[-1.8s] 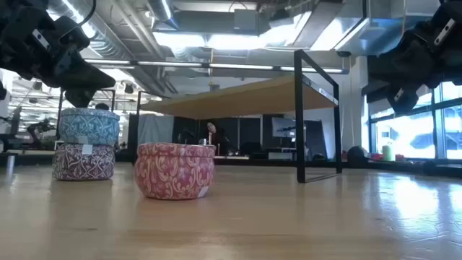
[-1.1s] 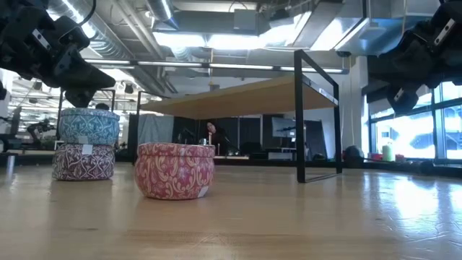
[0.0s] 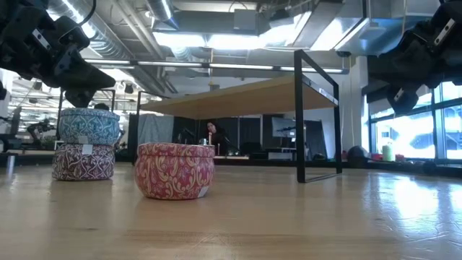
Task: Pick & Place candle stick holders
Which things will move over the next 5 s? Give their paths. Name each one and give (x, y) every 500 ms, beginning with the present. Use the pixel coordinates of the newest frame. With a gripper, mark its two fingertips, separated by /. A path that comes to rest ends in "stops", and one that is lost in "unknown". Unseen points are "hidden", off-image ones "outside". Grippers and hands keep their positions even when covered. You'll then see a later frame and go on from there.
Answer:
robot's left gripper: (113, 85)/(113, 85) (113, 85)/(113, 85) (113, 85)/(113, 85) (119, 82)/(119, 82) (130, 45)/(130, 45) (129, 40)/(129, 40) (128, 34)/(128, 34) (128, 35)/(128, 35) (129, 30)/(129, 30) stops
robot's right gripper: (369, 73)/(369, 73) (370, 73)/(369, 73) (368, 66)/(368, 66) (358, 55)/(358, 55) (371, 56)/(371, 56) (368, 7)/(368, 7) outside outside outside (308, 16)/(308, 16) (282, 77)/(282, 77)

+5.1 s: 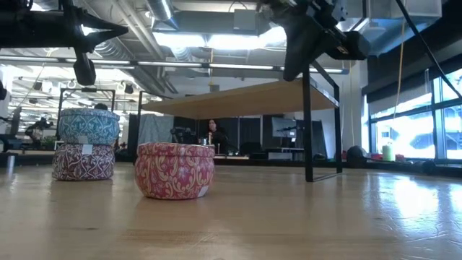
robot's left gripper: (129, 31)/(129, 31) (130, 37)/(130, 37) (130, 36)/(130, 36) (164, 27)/(164, 27) (187, 37)/(187, 37) (184, 41)/(184, 41) (181, 49)/(181, 49) (173, 61)/(173, 61) (165, 83)/(166, 83) (168, 87)/(168, 87) (158, 83)/(158, 83)
robot's right gripper: (287, 81)/(287, 81) (301, 91)/(301, 91) (309, 95)/(309, 95) (295, 75)/(295, 75) (314, 37)/(314, 37) (324, 31)/(324, 31) (347, 63)/(347, 63) (382, 86)/(382, 86) (364, 95)/(364, 95) (359, 113)/(359, 113) (337, 122)/(337, 122)

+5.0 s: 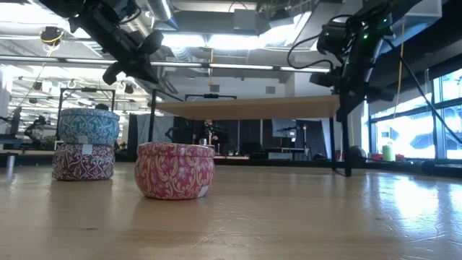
robot's left gripper: (158, 83)/(158, 83) (146, 96)/(146, 96) (162, 106)/(162, 106) (155, 99)/(155, 99) (137, 97)/(137, 97) (129, 87)/(129, 87) (124, 74)/(124, 74) (127, 73)/(127, 73) stops
robot's right gripper: (337, 122)/(337, 122) (328, 120)/(328, 120) (325, 118)/(325, 118) (322, 116)/(322, 116) (318, 102)/(318, 102) (285, 54)/(285, 54) (262, 55)/(262, 55) (262, 83)/(262, 83) (259, 97)/(259, 97) (259, 103)/(259, 103) (257, 104)/(257, 104)

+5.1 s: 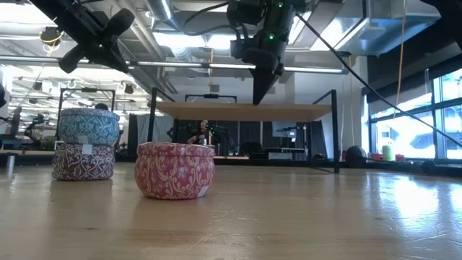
robot's left gripper: (128, 72)/(128, 72) (128, 72)/(128, 72) (132, 60)/(132, 60) (133, 18)/(133, 18) (125, 4)/(125, 4) (125, 10)/(125, 10) (124, 13)/(124, 13) (122, 5)/(122, 5) stops
robot's right gripper: (256, 104)/(256, 104) (271, 99)/(271, 99) (264, 69)/(264, 69) outside outside outside (329, 43)/(329, 43) (315, 91)/(315, 91) (307, 97)/(308, 97) (303, 111)/(303, 111) (302, 107)/(302, 107)

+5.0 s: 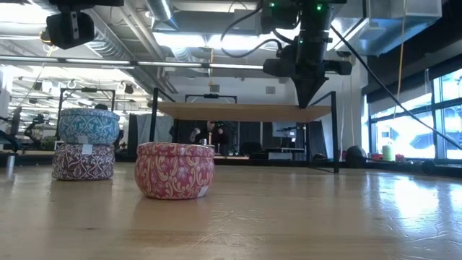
robot's left gripper: (120, 3)/(120, 3) (117, 3)/(117, 3) (118, 3)/(118, 3) (118, 3)/(118, 3) (138, 15)/(138, 15) (172, 31)/(172, 30) (201, 33)/(201, 33) (214, 34)/(214, 34) (217, 34)/(217, 34) outside outside
robot's right gripper: (302, 107)/(302, 107) (293, 74)/(293, 74) (303, 2)/(303, 2) outside outside (442, 14)/(442, 14) (442, 55)/(442, 55) (413, 89)/(413, 89) (402, 96)/(402, 96) (400, 103)/(400, 103) (395, 129)/(407, 127)

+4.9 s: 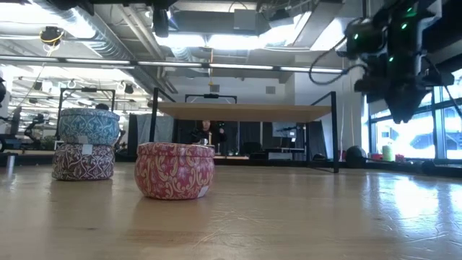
black candlestick holder: (388, 163) (388, 163) (388, 163) (388, 163) (388, 163) (388, 163) (388, 162) (388, 150) (380, 103) (356, 50) (331, 15)
robot's right gripper: (398, 124)/(405, 123) (385, 138)/(405, 134) (385, 145)/(403, 143) (379, 158)/(397, 156) (388, 174)/(407, 172) (390, 167)/(403, 166) (395, 167)/(396, 167) (396, 153)/(396, 153) (387, 106)/(388, 106) (355, 51)/(356, 51) (326, 6)/(326, 7)

